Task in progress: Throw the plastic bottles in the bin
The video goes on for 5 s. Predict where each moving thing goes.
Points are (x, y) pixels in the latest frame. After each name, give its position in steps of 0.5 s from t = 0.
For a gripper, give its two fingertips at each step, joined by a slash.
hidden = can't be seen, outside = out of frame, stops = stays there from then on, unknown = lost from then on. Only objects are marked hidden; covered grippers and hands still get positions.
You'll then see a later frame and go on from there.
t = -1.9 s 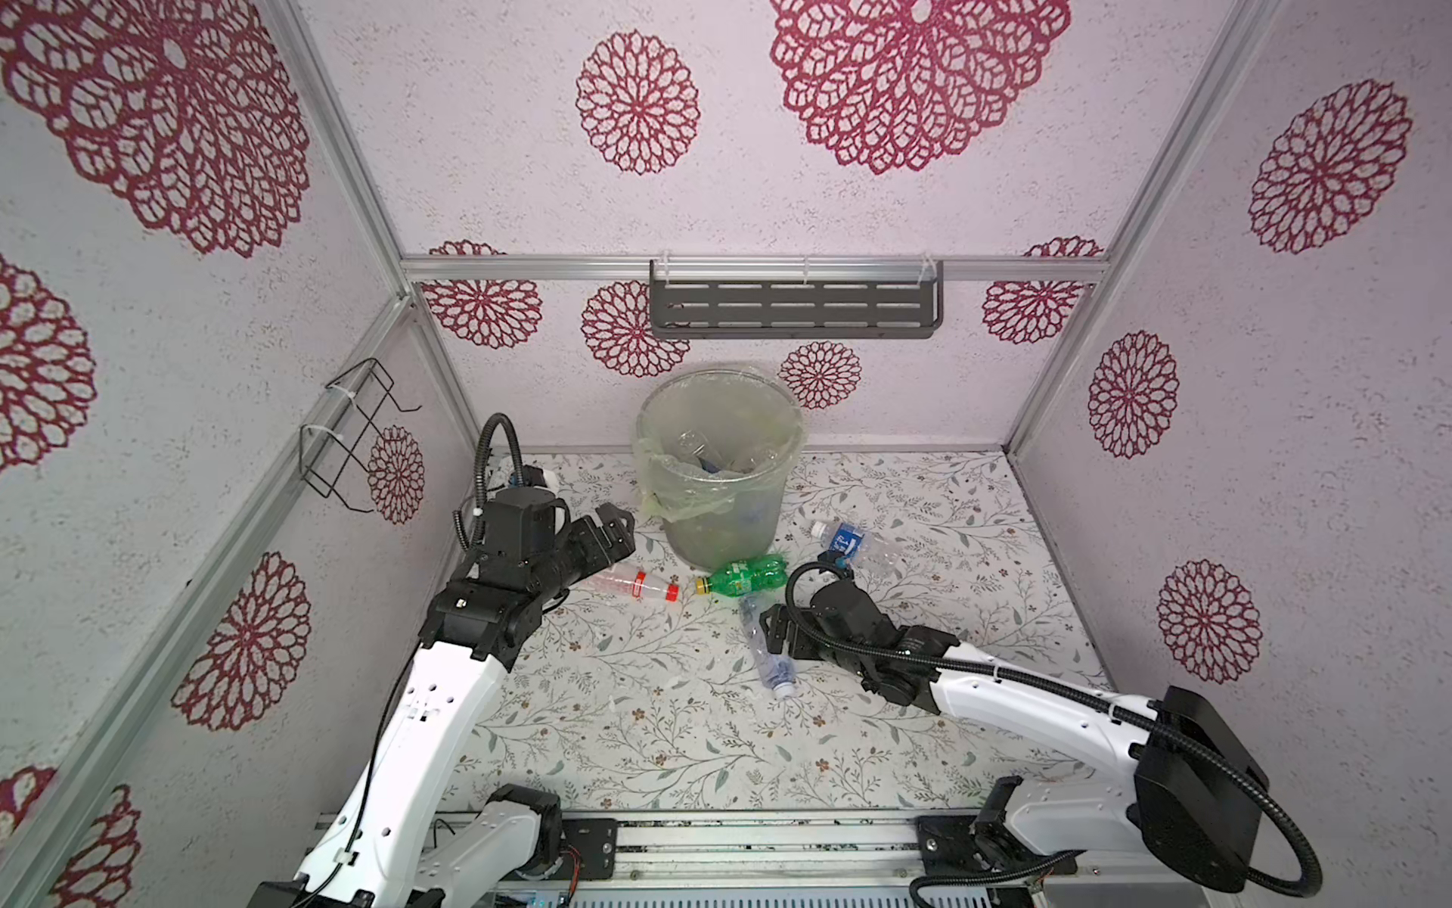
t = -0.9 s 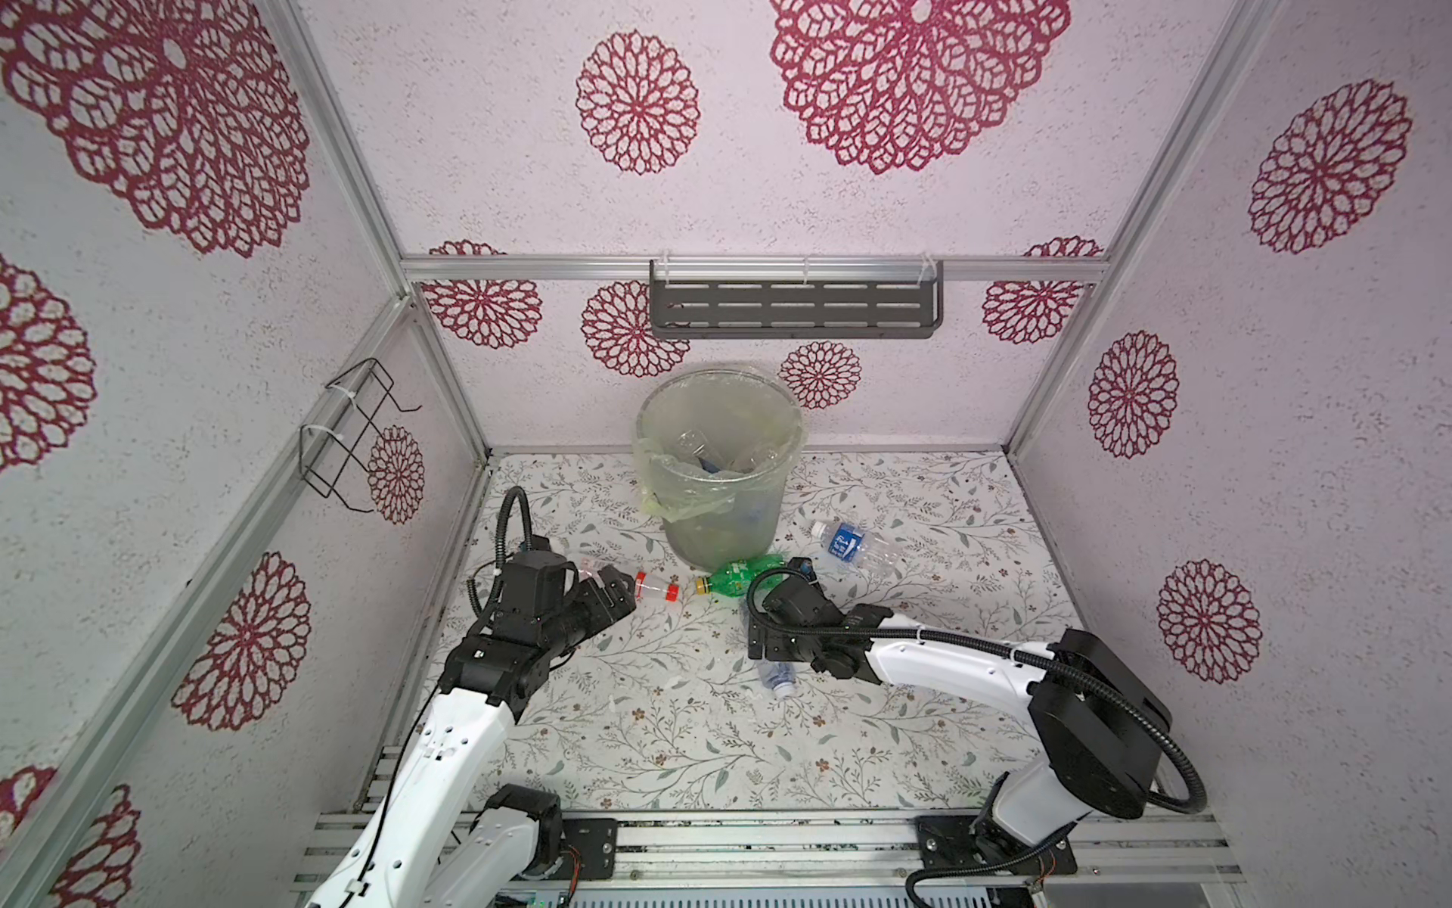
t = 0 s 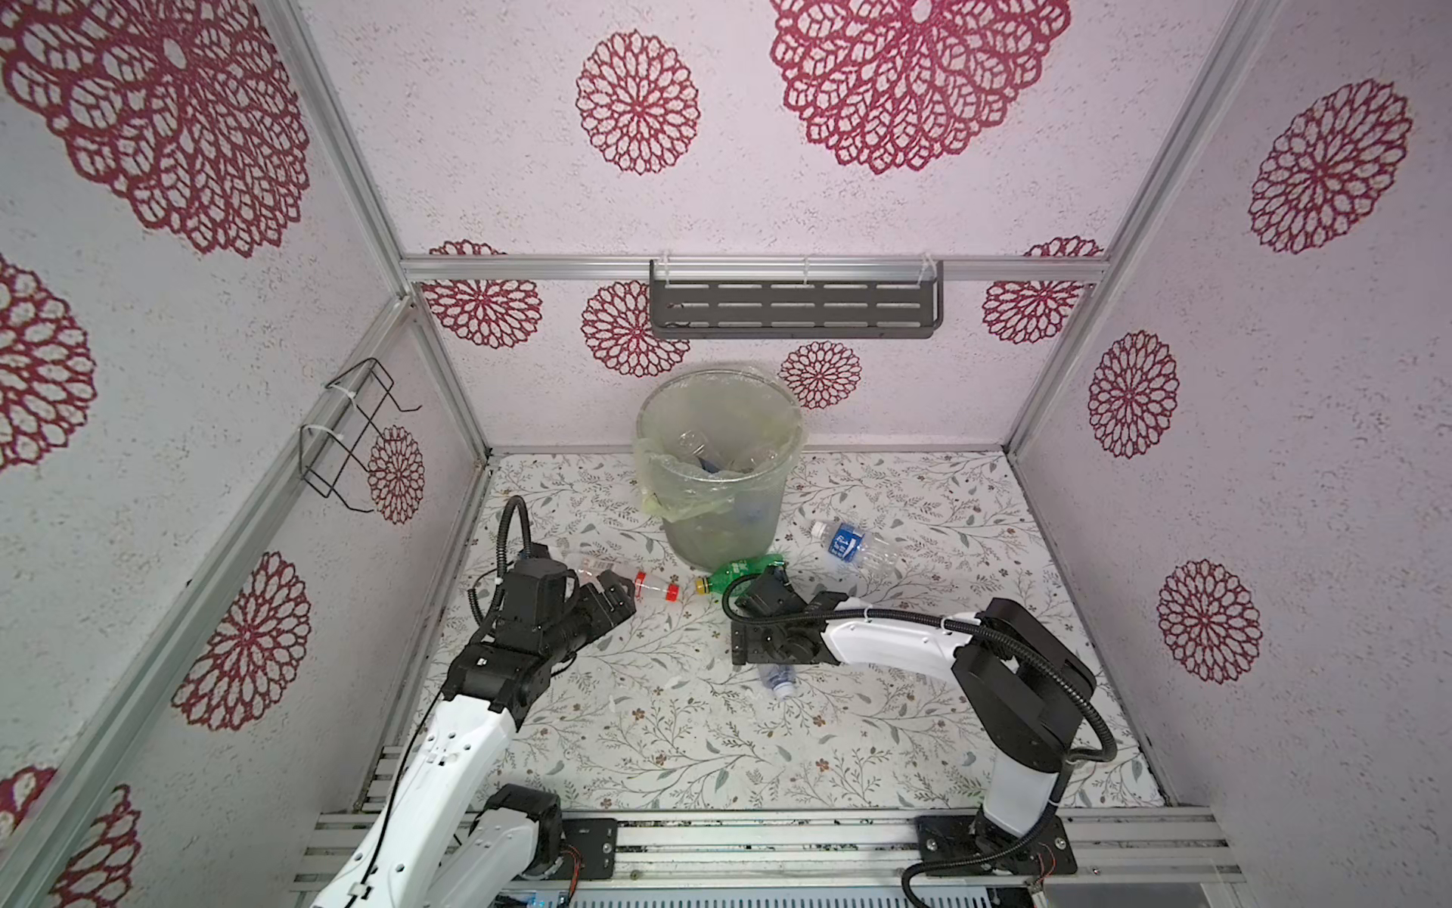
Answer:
clear bottle with white cap: (769, 642) (767, 642) (764, 645) (762, 642) (763, 625) (770, 597) (787, 567) (799, 515) (813, 494) (788, 427) (733, 445)
robot's right gripper: (736, 646)/(789, 646) (741, 645)/(777, 646) (743, 644)/(770, 645) (747, 648)/(774, 650) (744, 625)/(771, 627) (756, 595)/(781, 597) (773, 566)/(797, 569) (782, 507)/(806, 511) (794, 487)/(817, 491) (786, 446)/(812, 451) (731, 414)/(788, 424)

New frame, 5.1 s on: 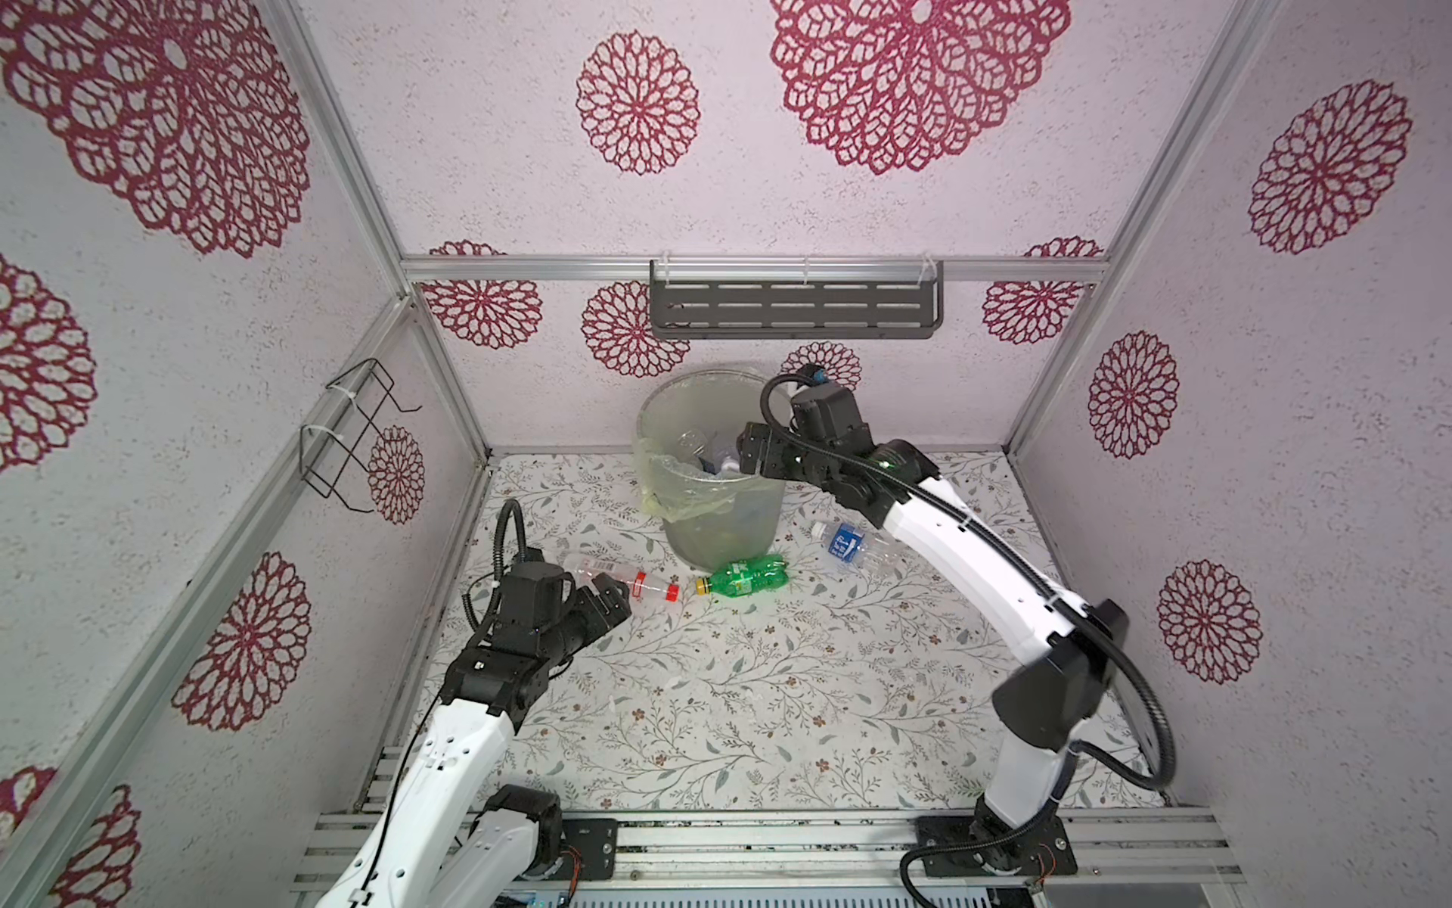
robot's left gripper: (579, 620)/(625, 588) (569, 629)/(617, 595) (564, 625)/(612, 588) (555, 623)/(601, 581) (553, 619)/(599, 575) (567, 612)/(605, 565) (592, 607)/(625, 559) (611, 606)/(643, 560) (622, 610)/(654, 565) (620, 611)/(648, 572) (619, 611)/(643, 576)
robot's right gripper: (741, 438)/(799, 446) (787, 464)/(844, 471) (820, 528)/(875, 537) (843, 564)/(896, 578) (851, 583)/(901, 602) stops

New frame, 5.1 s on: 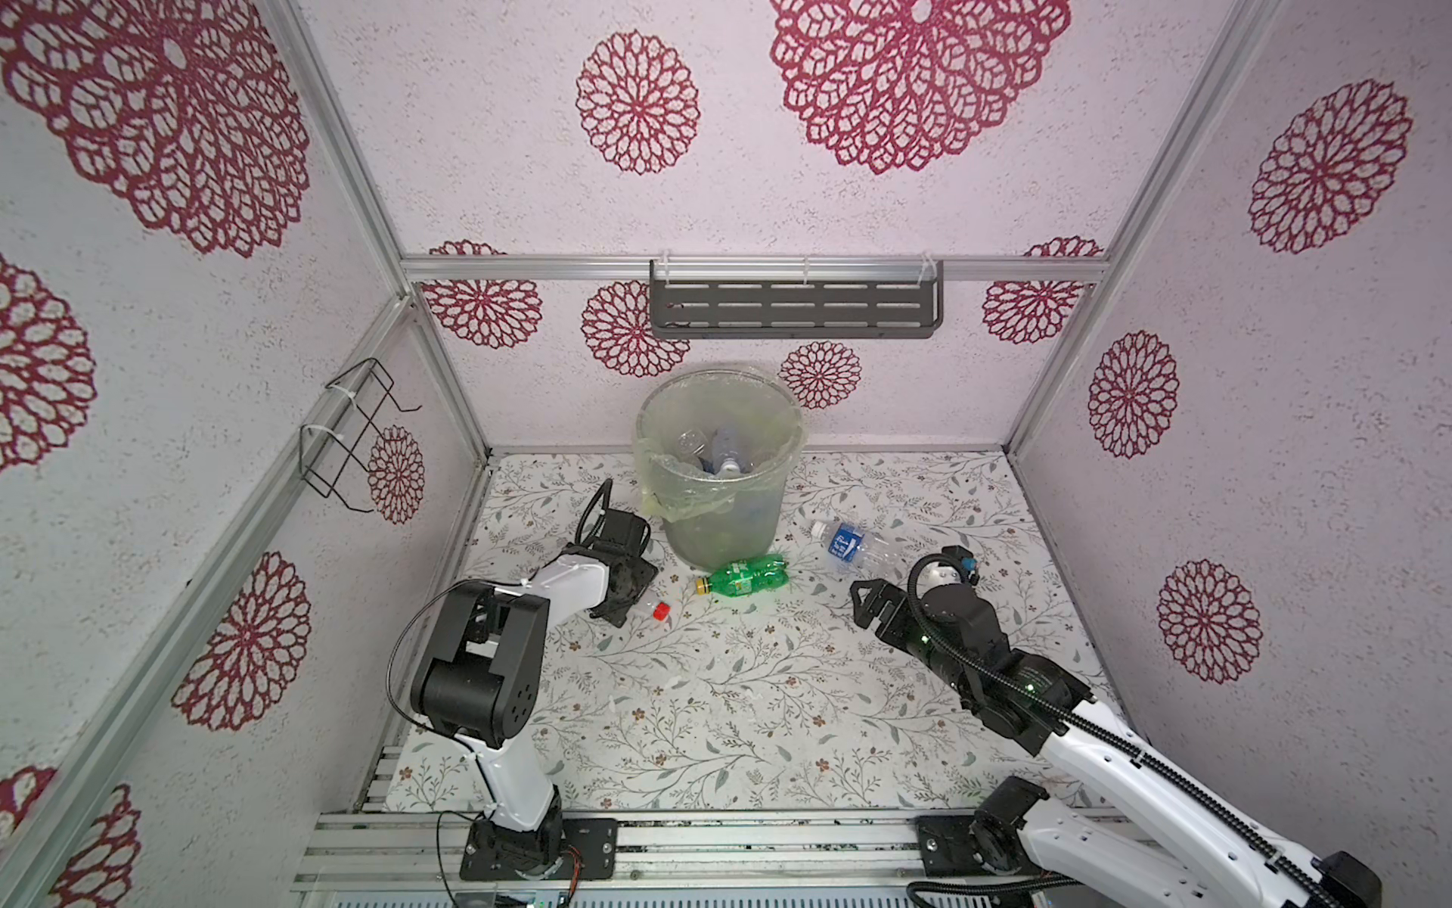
clear bottle with red cap: (619, 586) (613, 596) (607, 606) (599, 599) (603, 590) (601, 545) (601, 497) (608, 450) (654, 411) (730, 431) (699, 431)
robot's left gripper: (619, 610)/(642, 577) (620, 608)/(637, 585) (611, 625)/(629, 606) (605, 612)/(626, 595) (612, 610)/(632, 592) (609, 571)/(631, 553) (616, 509)/(636, 491) (616, 491)/(636, 474) (654, 419)/(691, 390) (639, 411)/(687, 373) (602, 482)/(647, 446)

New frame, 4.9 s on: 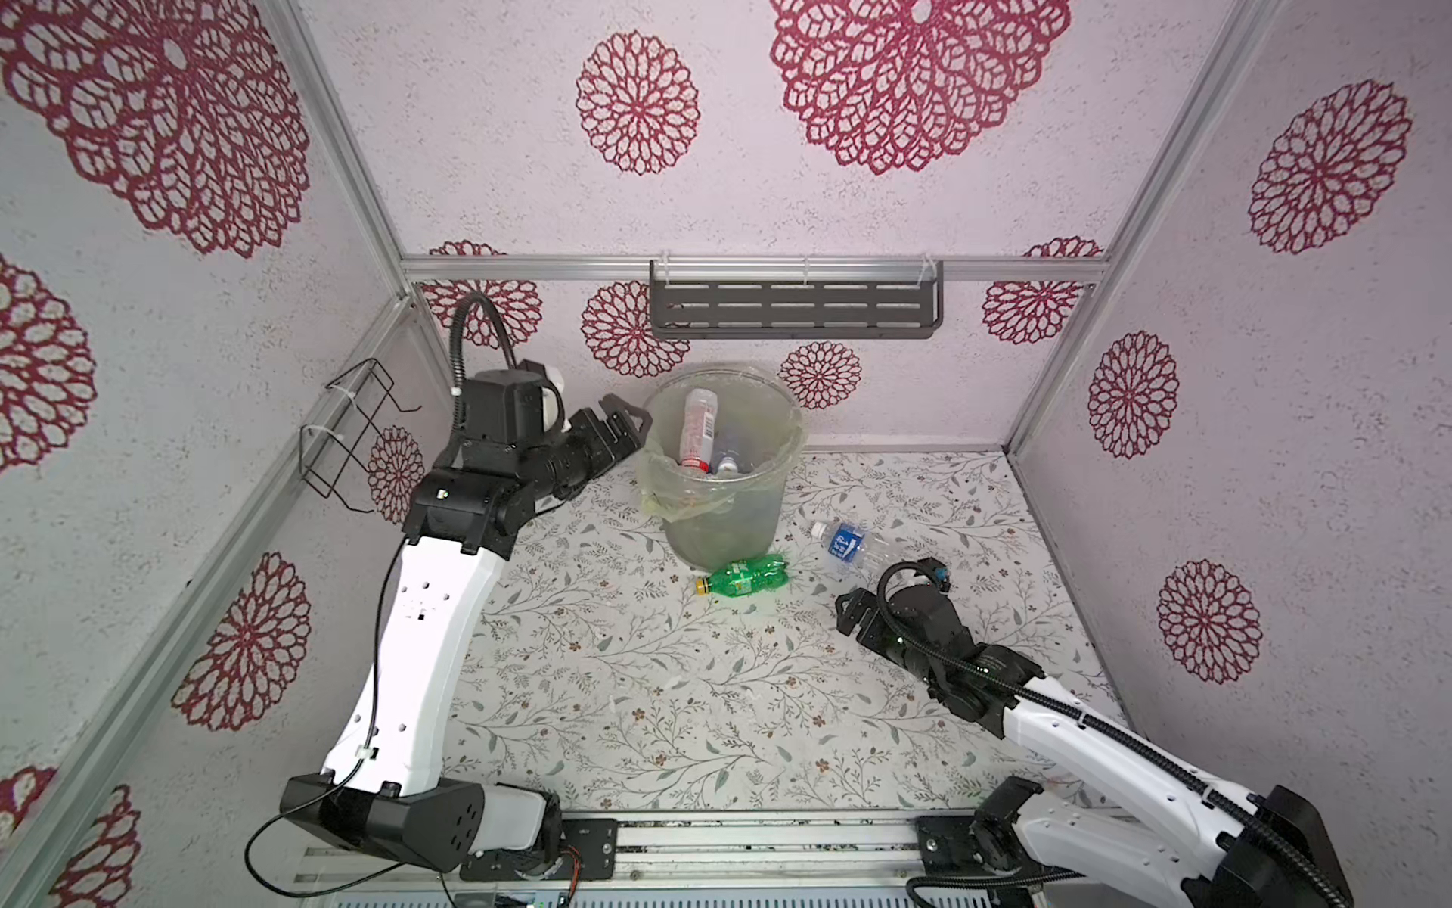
bottle with blue label: (851, 545) (851, 545) (851, 545) (851, 545) (851, 545) (850, 545) (851, 548) (857, 551) (866, 543) (875, 533) (872, 518)
robot's left gripper: (602, 454)/(648, 417) (585, 514)/(631, 478) (573, 548)/(619, 513) (583, 568)/(625, 533) (583, 568)/(626, 533) (577, 571)/(619, 535) (574, 580)/(613, 541) stops
robot's right gripper: (838, 601)/(886, 628) (832, 585)/(883, 610) (833, 566)/(893, 575) (845, 564)/(901, 547) (851, 558)/(901, 538) (849, 557)/(897, 538) (849, 566)/(887, 553) (849, 576)/(879, 571) (856, 573)/(886, 577) (854, 568)/(880, 578) (848, 545)/(873, 557)

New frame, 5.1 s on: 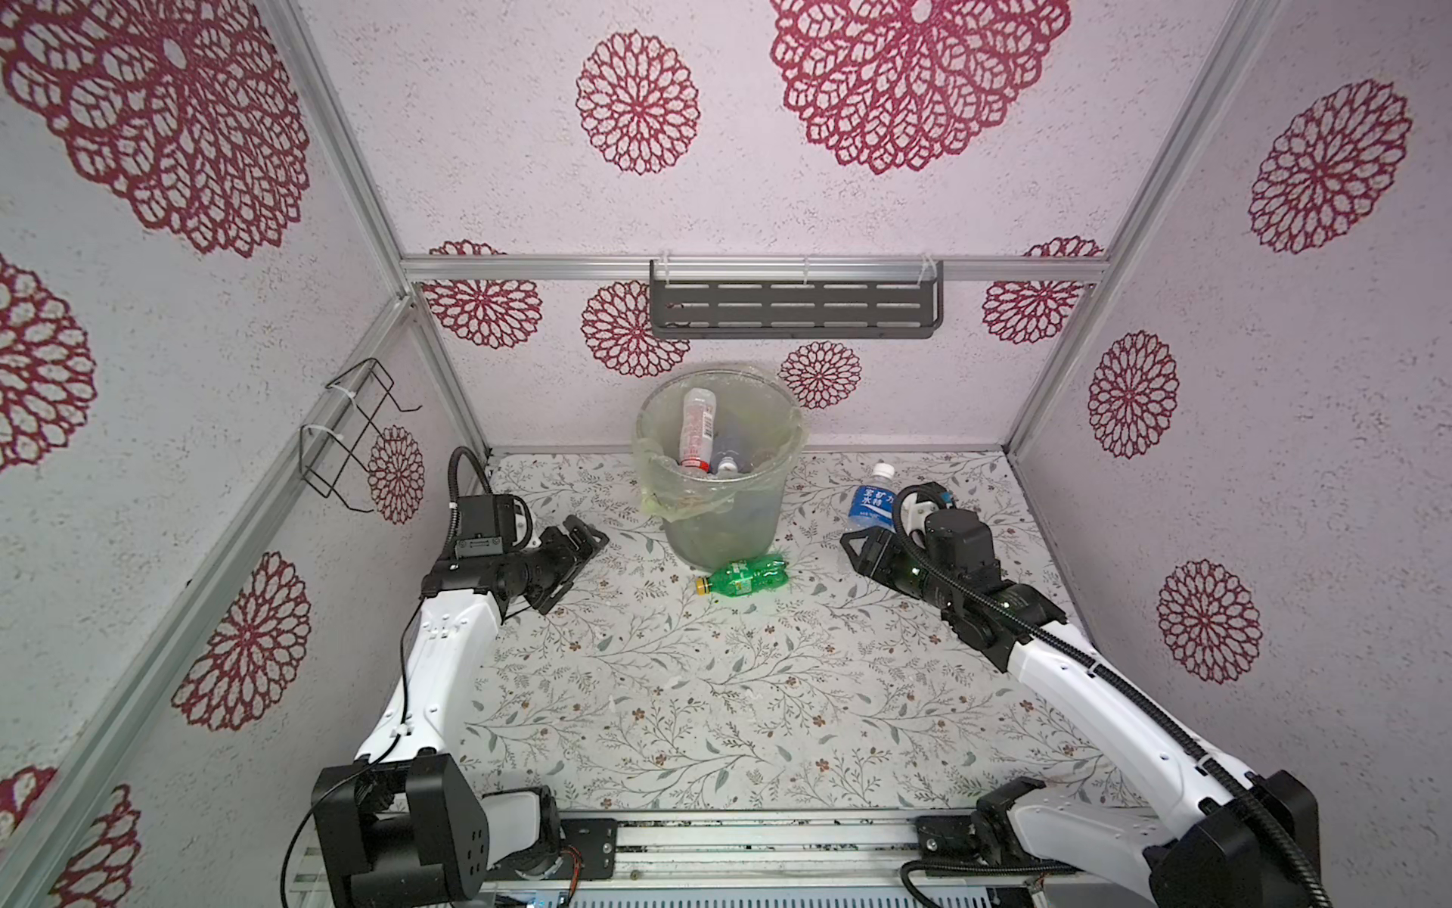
bottle with blue label: (869, 513) (859, 480) (851, 461) (839, 479) (724, 379) (741, 433) (758, 420) stops
robot's left gripper: (572, 580)/(606, 538) (570, 580)/(605, 538) (570, 580)/(604, 538) (570, 580)/(605, 538) (568, 583)/(604, 541) (566, 584)/(602, 542) (589, 591)/(629, 552) (629, 607)/(671, 568) (663, 613)/(703, 572) (647, 606)/(688, 565) (606, 605)/(650, 565)
robot's right gripper: (842, 539)/(867, 551) (830, 507)/(855, 519) (819, 491)/(845, 502) (807, 508)/(833, 518) (714, 375)/(768, 400) (771, 459)/(828, 479) (815, 531)/(870, 548) (862, 580)/(913, 603) (869, 604)/(923, 624) (812, 601)/(858, 629) (772, 577)/(804, 617)

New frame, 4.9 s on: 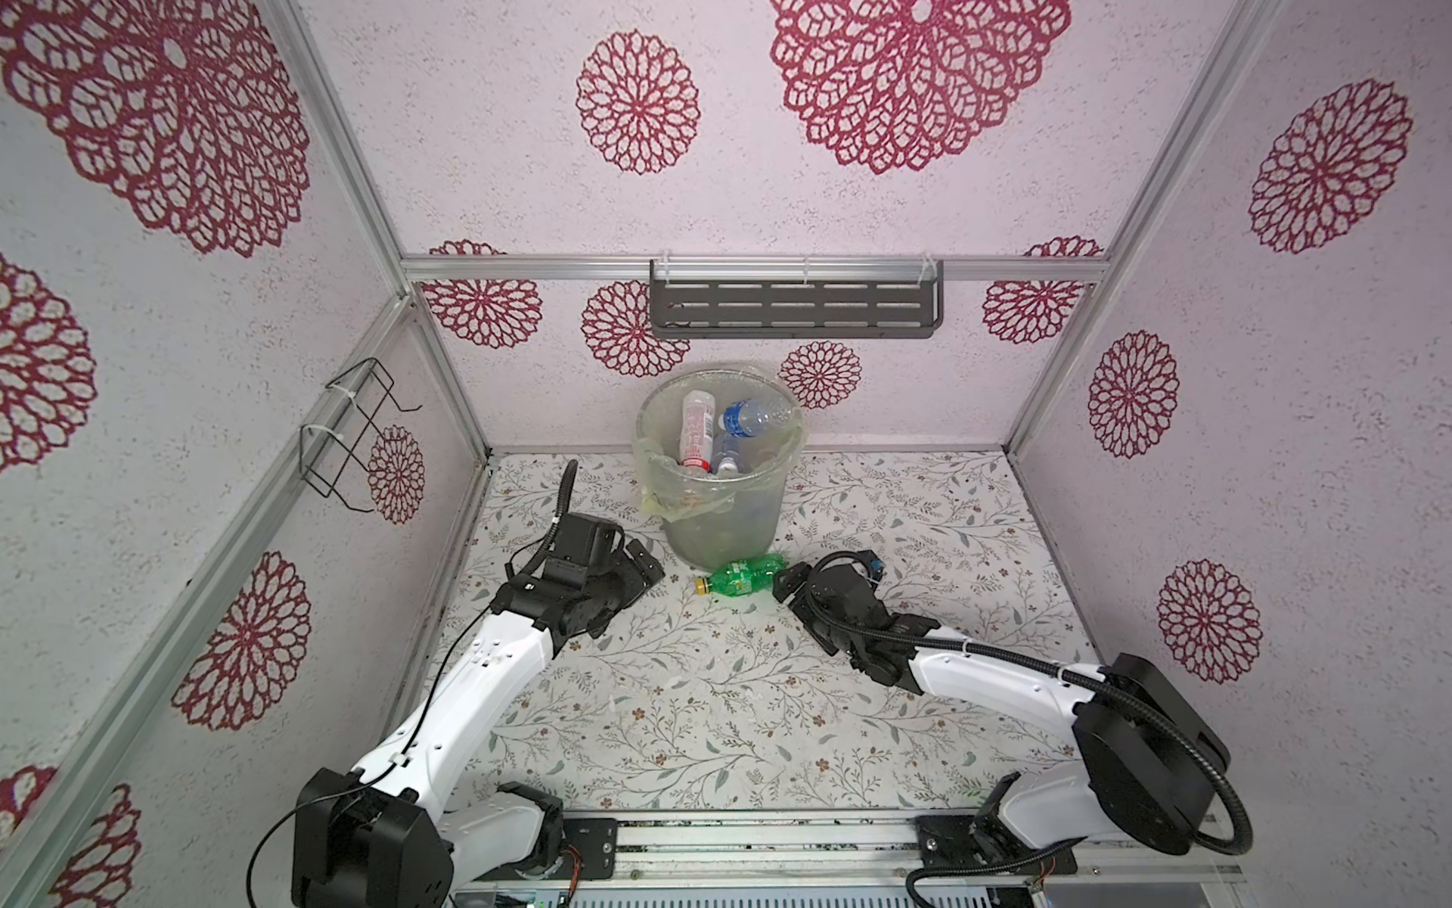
green bottle with yellow cap: (744, 577) (744, 577) (744, 577) (746, 577) (760, 581) (793, 576) (818, 545) (843, 518) (830, 497) (773, 459) (735, 456)
robot's left gripper: (614, 605)/(657, 564) (582, 615)/(627, 574) (574, 618)/(619, 578) (573, 628)/(617, 587) (568, 631)/(613, 590) (562, 627)/(607, 586) stops
robot's right gripper: (776, 576)/(810, 615) (754, 568)/(775, 609) (742, 557)/(757, 594) (746, 558)/(758, 589) (765, 573)/(777, 597) (794, 566)/(811, 587) (816, 541)/(835, 558) (834, 491)/(855, 507) (850, 521)/(870, 535) (769, 408)/(794, 428) (767, 425)/(814, 457)

